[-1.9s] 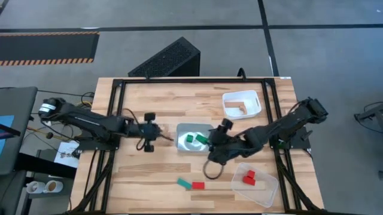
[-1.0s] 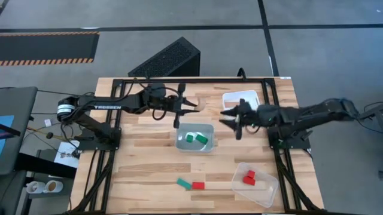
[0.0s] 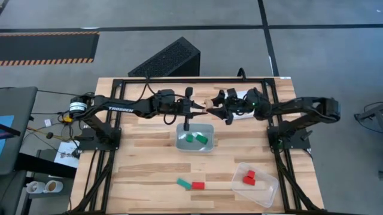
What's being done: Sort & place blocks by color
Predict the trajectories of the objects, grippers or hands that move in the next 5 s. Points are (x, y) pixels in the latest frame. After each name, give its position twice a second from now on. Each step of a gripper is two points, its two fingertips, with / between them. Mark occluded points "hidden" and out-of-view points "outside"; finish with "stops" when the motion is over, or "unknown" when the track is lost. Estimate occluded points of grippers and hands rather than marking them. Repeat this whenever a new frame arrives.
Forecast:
wooden half-round block: (208, 106) (205, 106) (223, 97) hidden hidden (230, 111) stops
long flat green block: (184, 183) (184, 183) (184, 183) (184, 183) (184, 183) (184, 183) (184, 183) (184, 183) (192, 164) (201, 139) (192, 132)
robot's left gripper: (207, 110)/(207, 111) (207, 107)/(207, 111) (197, 103)/(198, 115) (195, 111)/(195, 121) (189, 135)/(186, 145) (189, 167)/(184, 176) (185, 178)/(181, 188) (183, 177)/(181, 182) (183, 159)/(182, 162) (191, 134)/(190, 138) (190, 131)/(189, 137)
robot's right gripper: (206, 109)/(205, 102) (205, 107)/(204, 105) (213, 99)/(213, 98) (235, 104)/(239, 102) (225, 109)/(230, 105) (217, 119)/(220, 114) (215, 130)/(218, 124) (212, 133)/(214, 127) (211, 129)/(213, 124) (210, 129)/(212, 124) (211, 139)/(212, 131)

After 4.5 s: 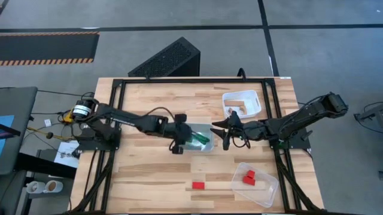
long flat green block: (202, 137) (191, 132) stops
red rectangular block: (198, 186) (198, 186) (198, 186) (198, 186) (198, 186) (198, 186) (198, 186) (198, 186) (195, 188) (194, 183) (215, 168)
robot's left gripper: (191, 134)/(190, 138) (190, 130)/(189, 136) (193, 133)/(192, 137) (191, 131)/(190, 134) (179, 132)/(179, 134) (177, 134)/(177, 136) (177, 135)/(177, 137) (177, 136)/(177, 139) (177, 137)/(176, 139) (176, 137)/(176, 140) (176, 140)/(175, 142)
robot's right gripper: (210, 130)/(212, 124) (211, 140)/(212, 132) (208, 143)/(210, 135) (201, 154)/(202, 145) (194, 165)/(194, 156) (195, 189)/(194, 180) (200, 189)/(199, 180) (201, 191)/(199, 181) (199, 193)/(198, 184) (198, 188)/(198, 183) (217, 169)/(217, 167)

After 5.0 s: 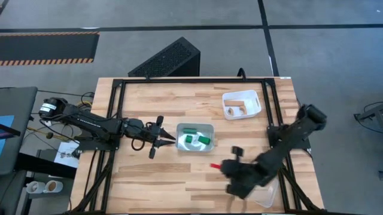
red rectangular block: (217, 167) (230, 178) (242, 189) stops
robot's left gripper: (176, 140)/(176, 142) (177, 136)/(176, 138) (176, 136)/(176, 138) (177, 134)/(177, 136) (171, 121)/(171, 123) (155, 113)/(155, 115) (146, 114)/(146, 116) (143, 116)/(143, 118) (147, 119)/(147, 121) (147, 120)/(147, 122) (147, 131)/(147, 134)
robot's right gripper: (220, 169)/(220, 167) (246, 184)/(247, 182) (245, 186)/(248, 178) (231, 170)/(231, 162) (224, 141)/(223, 137) (230, 125)/(230, 122) (234, 121)/(234, 119) (238, 120)/(238, 117) (247, 117)/(247, 115) (239, 120)/(239, 118) (239, 115)/(240, 113)

